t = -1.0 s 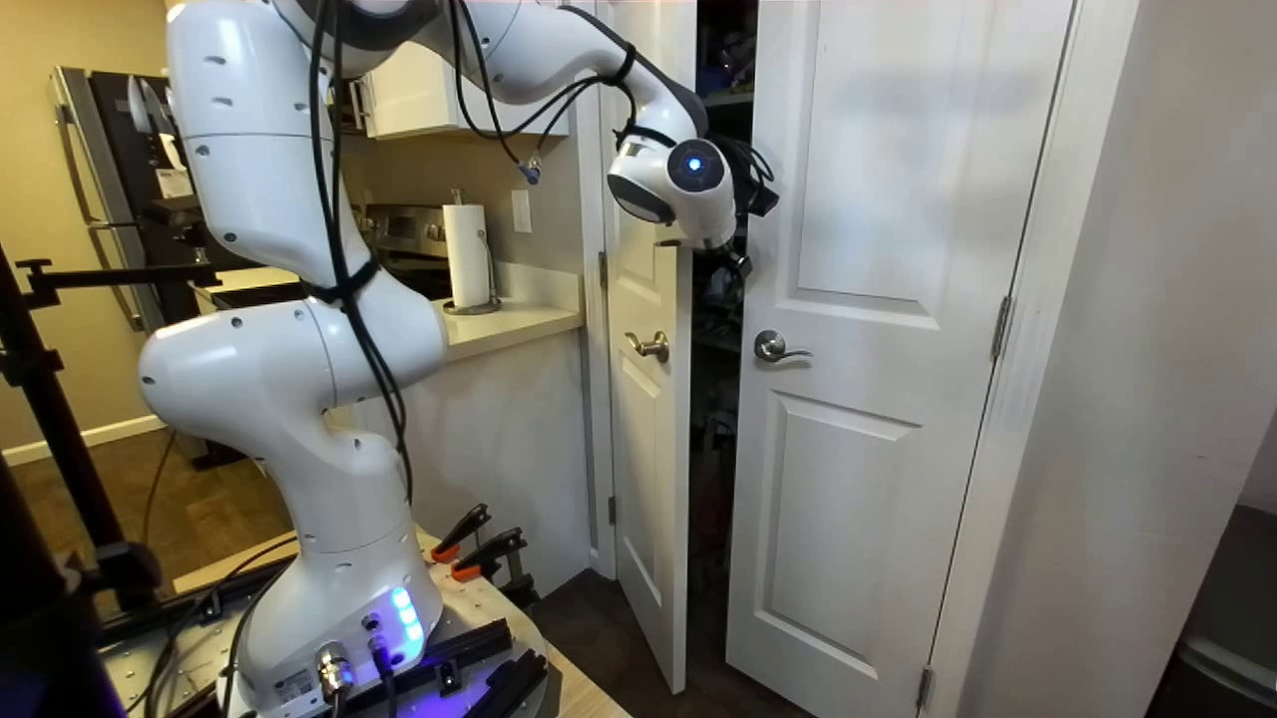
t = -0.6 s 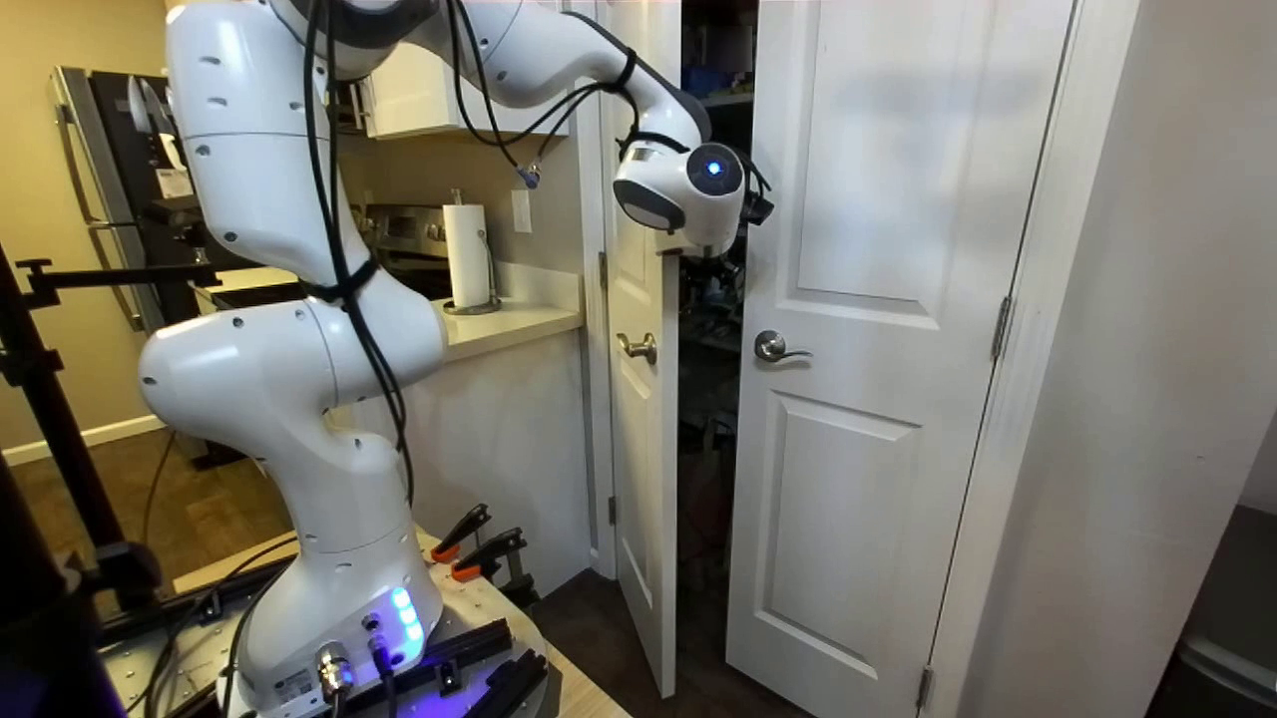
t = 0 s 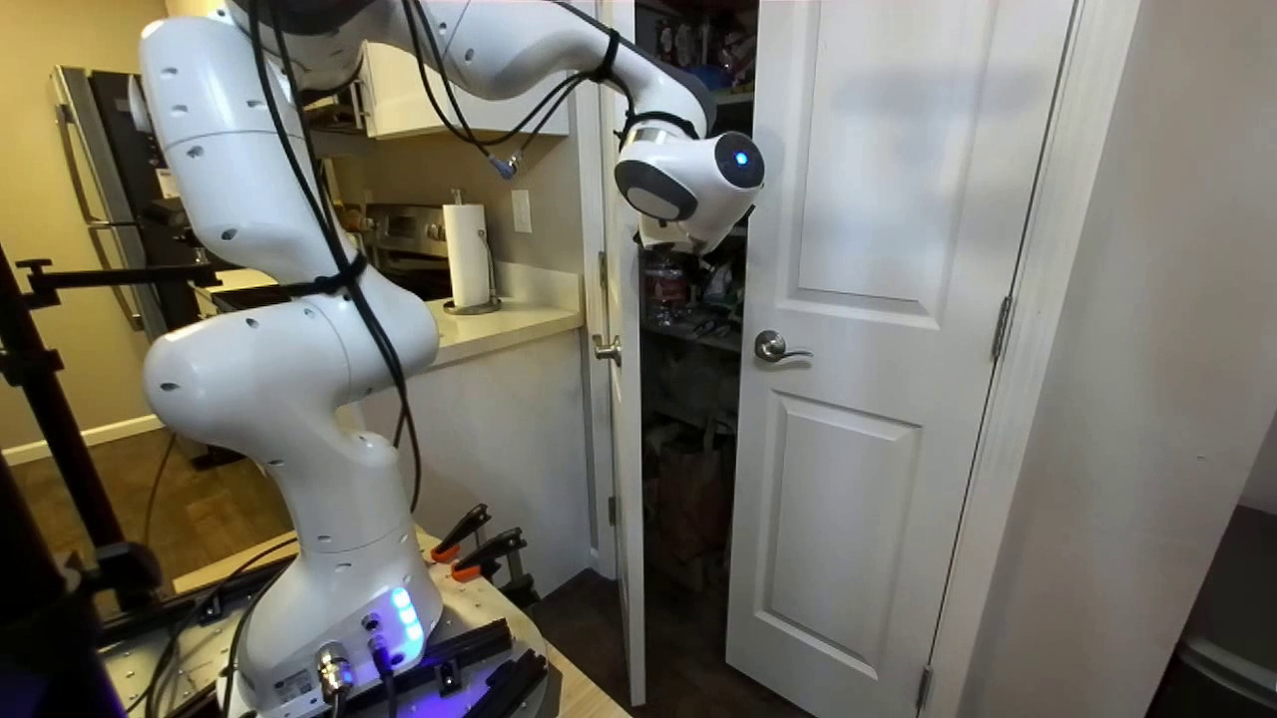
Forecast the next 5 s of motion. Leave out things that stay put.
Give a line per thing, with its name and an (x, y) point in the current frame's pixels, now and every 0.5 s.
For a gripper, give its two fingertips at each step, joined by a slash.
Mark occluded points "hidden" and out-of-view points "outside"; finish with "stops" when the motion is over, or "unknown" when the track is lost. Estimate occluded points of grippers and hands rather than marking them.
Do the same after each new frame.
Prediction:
white paneled door: (625, 319) (622, 319) (620, 319) (620, 319) (614, 320) (605, 321) (596, 320) (589, 319) (580, 318) (557, 315) (541, 313)
gripper: (644, 258)/(682, 287) (622, 254)/(663, 283) (632, 253)/(674, 277) (638, 257)/(680, 278) (623, 253)/(664, 276) (588, 241)/(626, 267) (575, 242)/(612, 267) (570, 245)/(607, 270) (561, 245)/(598, 270) (513, 241)/(549, 265) (500, 238)/(535, 262)

